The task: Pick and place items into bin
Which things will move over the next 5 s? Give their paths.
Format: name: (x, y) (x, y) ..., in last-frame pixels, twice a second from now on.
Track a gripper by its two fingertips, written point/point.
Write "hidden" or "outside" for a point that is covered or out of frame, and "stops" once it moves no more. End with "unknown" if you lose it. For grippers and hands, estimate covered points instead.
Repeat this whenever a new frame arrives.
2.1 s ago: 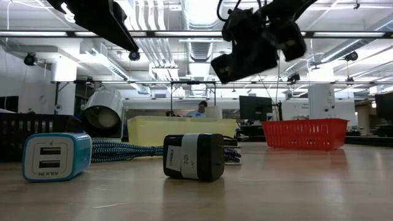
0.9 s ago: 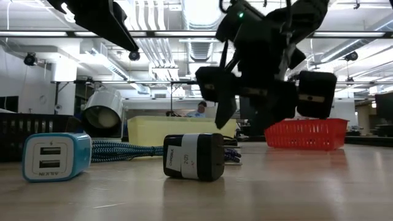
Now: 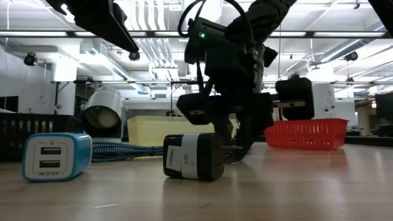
purple braided cable: (228, 156) (238, 128) (221, 79) (201, 66) (192, 72) hidden hidden hidden hidden hidden hidden
robot's right gripper: (237, 158)/(225, 158) (231, 129)/(230, 129) (210, 83)/(209, 83) (186, 46)/(186, 46) (180, 62)/(180, 62) (180, 60)/(179, 63) (185, 43)/(179, 51) (189, 42)/(181, 50) (207, 64)/(196, 69) (226, 84)/(213, 88) (239, 114)/(224, 114)

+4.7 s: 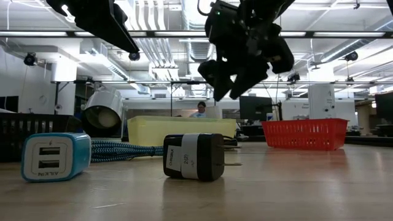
black USB cable: (220, 142) (220, 142) (220, 142) (220, 142) (220, 141) (219, 137) (205, 107) (188, 71) (191, 89) (185, 106) hidden
robot's right gripper: (231, 96)/(217, 99) (230, 118)/(216, 117) (224, 134)/(213, 129) (228, 148)/(218, 143) (231, 150)/(224, 146) (234, 152)/(233, 151) (234, 136)/(233, 135) (188, 73)/(188, 72) (192, 79)/(192, 79) (188, 83)/(188, 85) (191, 71)/(187, 79)

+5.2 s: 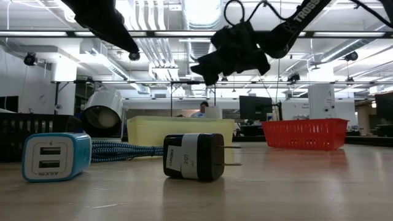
blue braided cable: (130, 151) (130, 151) (130, 151) (130, 151) (130, 151) (130, 151) (130, 151) (131, 150) (196, 112) (202, 102) (192, 99)
robot's left gripper: (137, 50)/(135, 47) (142, 45)/(141, 40) (166, 41)/(168, 34) (156, 85)/(163, 70) (125, 120)/(137, 113) (115, 147)/(125, 144) (115, 154)/(123, 153) (123, 153)/(124, 153) (177, 115)/(177, 115) (194, 100)/(194, 100) (174, 98)/(175, 98)
robot's right gripper: (197, 59)/(191, 67) (225, 39)/(219, 42) (253, 44)/(244, 47) (249, 47)/(242, 50) (250, 47)/(242, 50) (250, 49)/(242, 51) (250, 50)/(242, 52) stops

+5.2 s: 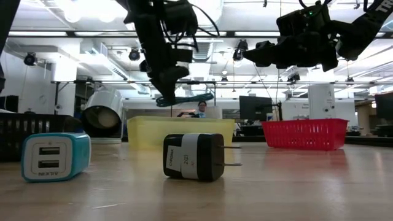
blue and white USB charger: (56, 157) (56, 157) (56, 157) (56, 157) (56, 157) (56, 157) (56, 157) (56, 157) (53, 157) (45, 157) (60, 140)
robot's left gripper: (169, 99)/(170, 100) (162, 104)/(163, 104) (161, 103)/(164, 105) (166, 95)/(173, 90) (160, 49)/(174, 41) (47, 33)/(73, 28) (37, 60)/(76, 49) (26, 91)/(91, 82) (29, 143)/(94, 135) (19, 157)/(82, 150) (30, 161)/(64, 158)
robot's right gripper: (251, 53)/(243, 54) (251, 53)/(243, 54) (251, 53)/(243, 54) (251, 53)/(243, 54) (251, 53)/(243, 54) (253, 60)/(244, 61) (256, 66)/(247, 68) stops

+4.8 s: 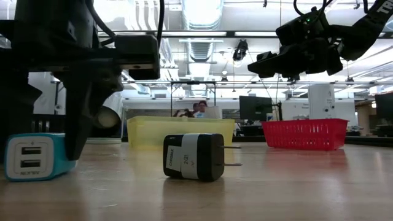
blue and white USB charger: (41, 157) (89, 114) (137, 72) (185, 29) hidden hidden hidden hidden hidden hidden hidden
robot's left gripper: (24, 162)/(70, 157) (78, 132)/(106, 125) (175, 43)/(187, 36) (179, 25)/(189, 22) outside outside outside outside outside outside outside
robot's right gripper: (256, 65)/(247, 67) (256, 65)/(247, 67) (263, 64)/(252, 66) (269, 11)/(256, 12) (264, 15)/(252, 15) (269, 29)/(259, 26) (268, 7)/outside outside outside outside outside

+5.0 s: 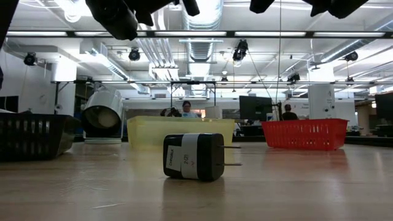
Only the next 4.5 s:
robot's left gripper: outside outside outside outside outside outside outside outside outside (191, 18)/(191, 4)
robot's right gripper: outside outside outside outside outside outside outside outside outside (241, 14)/(242, 11)

